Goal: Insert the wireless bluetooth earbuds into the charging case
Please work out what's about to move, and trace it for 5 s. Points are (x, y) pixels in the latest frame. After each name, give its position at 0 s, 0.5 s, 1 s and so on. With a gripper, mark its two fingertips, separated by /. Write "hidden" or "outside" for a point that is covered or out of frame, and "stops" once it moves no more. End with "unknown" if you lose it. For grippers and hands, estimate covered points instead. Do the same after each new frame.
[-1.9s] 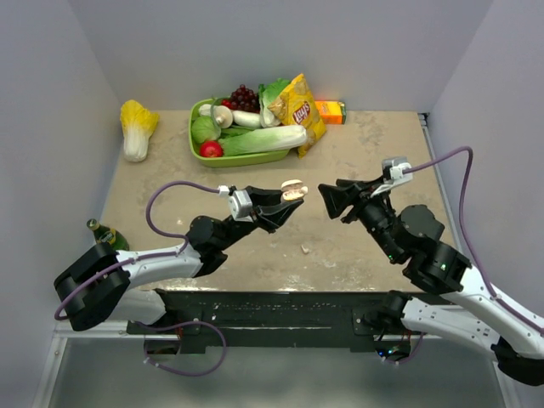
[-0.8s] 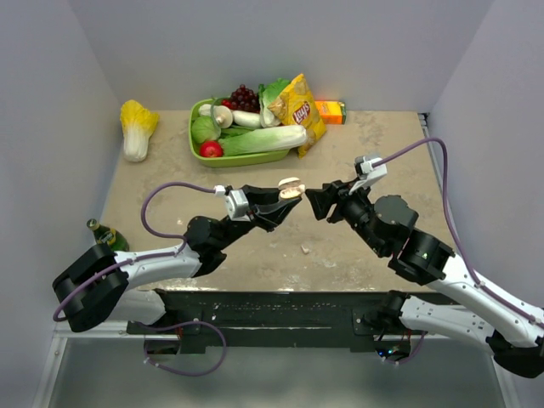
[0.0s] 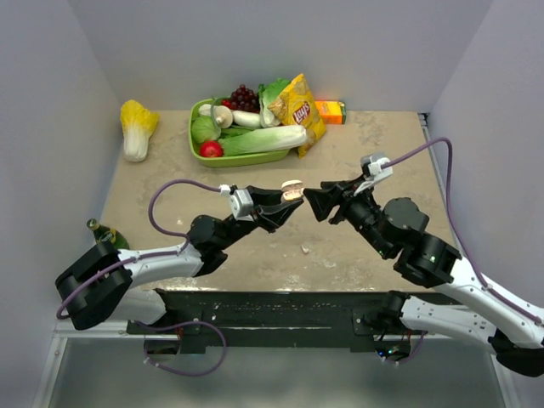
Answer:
beige charging case: (292, 190) (290, 190) (290, 189) (291, 190) (292, 191) (290, 191) (290, 190) (289, 192) (286, 195) (274, 209) (262, 223)
beige earbud: (300, 192) (299, 191) (299, 190) hidden (298, 195) (299, 193) (299, 191) (297, 194) (293, 197) (281, 211) (268, 225)
robot's left gripper: (298, 191)/(302, 199) (296, 189)/(301, 198) (295, 189)/(300, 197) (295, 190)/(300, 198) (296, 191)/(301, 199) (296, 191)/(301, 199) (295, 190)/(300, 199) (295, 191)/(299, 200) (291, 194)/(296, 202) (266, 222)/(270, 230) (258, 230)/(262, 238)
robot's right gripper: (305, 189)/(320, 182) (305, 191)/(319, 185) (300, 193)/(315, 187) (292, 191)/(308, 184) (290, 187)/(309, 178) (308, 190)/(326, 182) (301, 195)/(320, 187) (299, 195)/(318, 187) (306, 195)/(325, 187) (308, 243)/(322, 239) (302, 248)/(311, 245)

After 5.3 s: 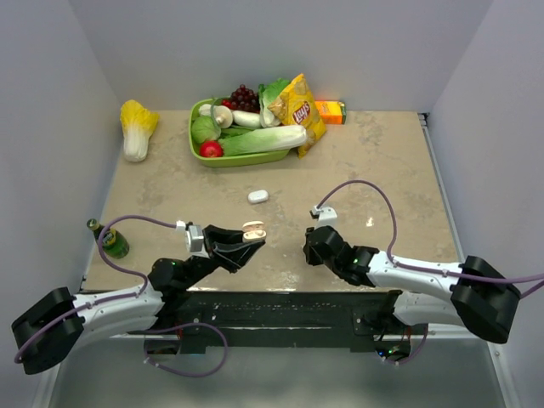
robot's right gripper: (304, 248)/(307, 248) (303, 254)/(304, 254) (302, 246)/(308, 246) (311, 248)/(314, 249) (309, 245)/(310, 245) (306, 236)/(311, 237) (308, 237)/(319, 238) (303, 230)/(316, 231) (301, 229)/(315, 229) (306, 232)/(319, 233) (311, 237)/(325, 238)

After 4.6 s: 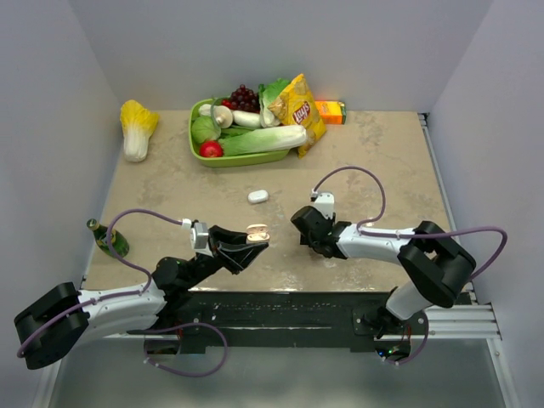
beige charging case: (258, 234) (258, 234) (258, 235) (258, 236) (258, 236) (259, 237) (259, 237) (260, 237) (261, 238) (262, 236) (282, 214)
beige earbud: (264, 236) (264, 237) (264, 237) (264, 238) (264, 239) (265, 239) (265, 240) (265, 240) (267, 241) (268, 238) (288, 216)
robot's left gripper: (264, 235)/(267, 242) (264, 236)/(267, 243) (264, 236)/(267, 243) (265, 237)/(267, 244) (265, 237)/(268, 245) (265, 238)/(268, 245) (265, 238)/(268, 246) (266, 239)/(269, 246) (267, 239)/(270, 247) (267, 236)/(270, 243) (287, 213)/(291, 221)
robot's right gripper: (308, 234)/(321, 234) (310, 235)/(324, 235) (308, 234)/(321, 233) (307, 236)/(319, 233) (307, 235)/(317, 233) (303, 235)/(313, 234) (304, 234)/(314, 234) (307, 235)/(314, 234) (312, 234)/(316, 233) (315, 187)/(319, 186) (304, 184)/(307, 181)

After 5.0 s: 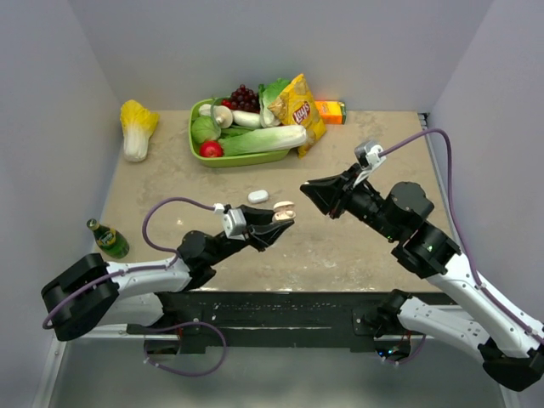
beige charging case: (284, 212) (291, 199) (297, 188) (296, 186) (296, 179) (295, 174) (294, 174) (293, 176) (294, 179) stops
beige earbud: (305, 183) (297, 184) (291, 184) (292, 179) (294, 174) (294, 169) (292, 168) (291, 169) (290, 170) (289, 172) (288, 176)
robot's left gripper: (289, 211)/(293, 220) (300, 193)/(304, 202) (303, 187)/(307, 196) (302, 186)/(307, 194) (302, 180)/(306, 188) (302, 172)/(307, 180) (302, 172)/(307, 180) (300, 176)/(305, 184) (299, 180)/(304, 188) (300, 186)/(305, 194) (299, 186)/(304, 193)
robot's right gripper: (303, 185)/(306, 182) (296, 184)/(299, 181) (288, 187)/(291, 184) (289, 182)/(293, 179) (291, 176)/(294, 173) (290, 169)/(294, 166) (291, 168)/(295, 165) (290, 169)/(294, 167) (287, 171)/(291, 169) (286, 172)/(290, 169) (284, 177)/(288, 174)

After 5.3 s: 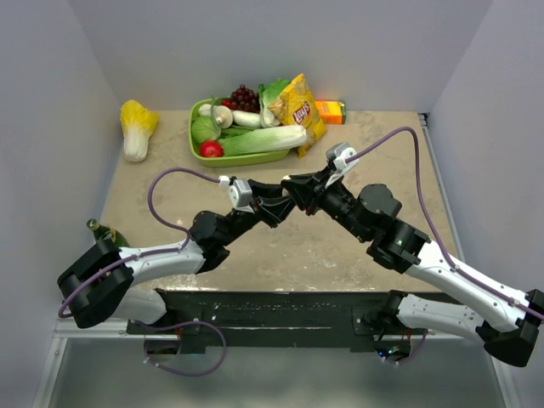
beige charging case: (293, 185) (293, 185) (294, 185) (292, 183) (292, 182) hidden (290, 180) (289, 179) (286, 176) (285, 175) hidden
robot's left gripper: (299, 185)/(303, 193) (299, 184)/(304, 191) (299, 184)/(304, 192) (298, 183)/(303, 191) (296, 180)/(301, 188) (294, 178)/(300, 185) (295, 178)/(300, 185) (294, 178)/(300, 185) stops
robot's right gripper: (284, 180)/(287, 177) (282, 183)/(286, 180) (283, 185)/(291, 179) (292, 178)/(305, 171) (282, 172)/(309, 161) (276, 173)/(305, 164) (280, 175)/(308, 166) (286, 178)/(314, 169) (296, 177)/(325, 168) (276, 181)/(304, 169) (278, 175)/(307, 163)

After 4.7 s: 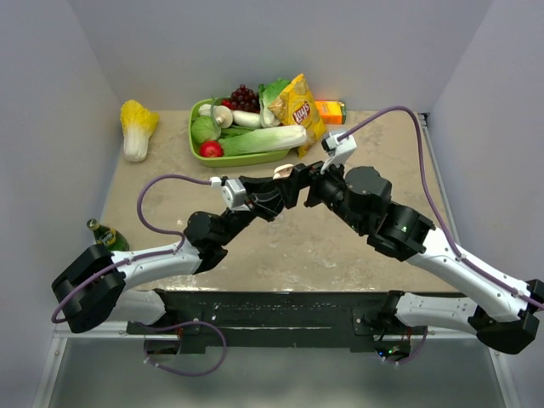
robot's right gripper: (275, 179)/(304, 167) (273, 170)/(303, 160) (272, 173)/(302, 163) (280, 175)/(310, 166) (280, 175)/(311, 166) (278, 176)/(308, 167) (276, 176)/(307, 167) (274, 177)/(305, 167) (275, 171)/(306, 161) (302, 161)/(327, 155) (310, 166)/(310, 166)

